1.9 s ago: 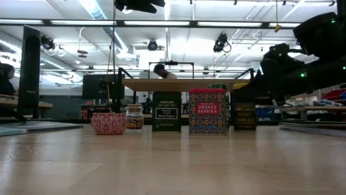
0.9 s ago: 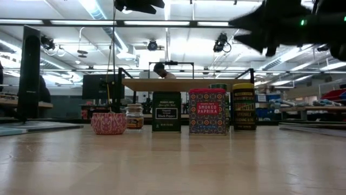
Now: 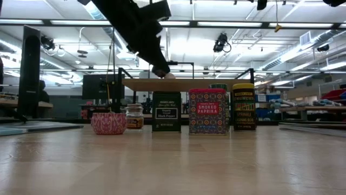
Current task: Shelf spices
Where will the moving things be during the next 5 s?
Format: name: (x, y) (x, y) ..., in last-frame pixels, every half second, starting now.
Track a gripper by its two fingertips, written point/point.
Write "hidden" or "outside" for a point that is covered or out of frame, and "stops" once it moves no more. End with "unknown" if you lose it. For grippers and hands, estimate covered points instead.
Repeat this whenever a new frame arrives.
small glass spice jar: (134, 117) (134, 117) (134, 117) (134, 117) (134, 117) (134, 117) (133, 117) (133, 110) (148, 59) hidden hidden
robot's left gripper: (166, 71)/(168, 72) (160, 80)/(160, 80) (159, 81)/(160, 82) (131, 92)/(129, 96) (136, 94)/(134, 96) (136, 109)/(134, 113) (137, 112)/(135, 115) (133, 104)/(132, 106) (151, 55)/(150, 55) outside outside

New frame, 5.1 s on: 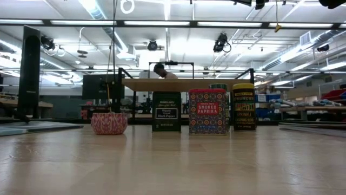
small glass spice jar: hidden hidden hidden hidden hidden hidden hidden hidden (164, 15) (153, 45) (148, 71)
robot's left gripper: outside outside outside outside outside outside outside outside (159, 19)/(164, 18) (147, 40)/(151, 39) (148, 70)/(151, 70)

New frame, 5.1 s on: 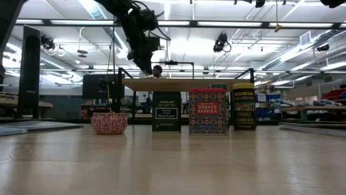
robot's left gripper: (148, 75)/(151, 75) (148, 66)/(150, 67) (144, 73)/(146, 73) (144, 75)/(146, 75) (143, 76)/(146, 76) (143, 76)/(145, 77) (144, 76)/(146, 76) (143, 76)/(147, 76) (150, 67)/(154, 67) (173, 44)/(175, 42) (171, 64)/(172, 62)

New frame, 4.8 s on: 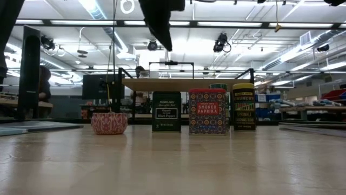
green black pepper tin: (167, 112) (167, 112) (167, 112) (167, 112) (167, 112) (167, 112) (167, 112) (170, 92) (177, 40) (174, 39) (169, 52)
robot's left gripper: (170, 51)/(170, 48) (173, 67)/(176, 66) (163, 67)/(164, 66) (166, 84)/(167, 84) (164, 92)/(166, 93) (163, 101)/(163, 102) (163, 102)/(163, 103) (166, 87)/(165, 86) (175, 36)/(175, 33) (169, 25)/(169, 24) (161, 54)/(161, 54)

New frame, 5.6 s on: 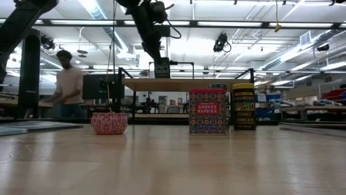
green black pepper tin: (162, 68) (162, 70) (163, 72) (163, 73) (163, 74) (163, 74) (163, 74) (164, 74) stops
robot's left gripper: (160, 65)/(161, 64) (161, 71)/(162, 70) (161, 71)/(162, 70) (160, 71)/(162, 70) (165, 62)/(167, 61) (165, 60)/(166, 59) (161, 62)/(161, 62) (159, 65)/(159, 64) (164, 63)/(164, 63) (166, 63)/(167, 63) (161, 71)/(161, 71)

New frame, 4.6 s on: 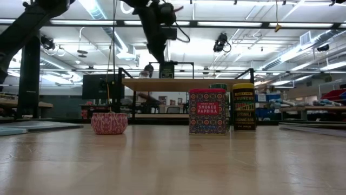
robot's left gripper: (163, 67)/(163, 67) (160, 72)/(160, 71) (158, 71)/(158, 71) (177, 65)/(177, 65) (183, 70)/(184, 70) (180, 72)/(181, 72) (177, 73)/(178, 74) (180, 70)/(181, 71) (197, 48)/(199, 47) (199, 65)/(201, 64) (228, 27)/(236, 24)

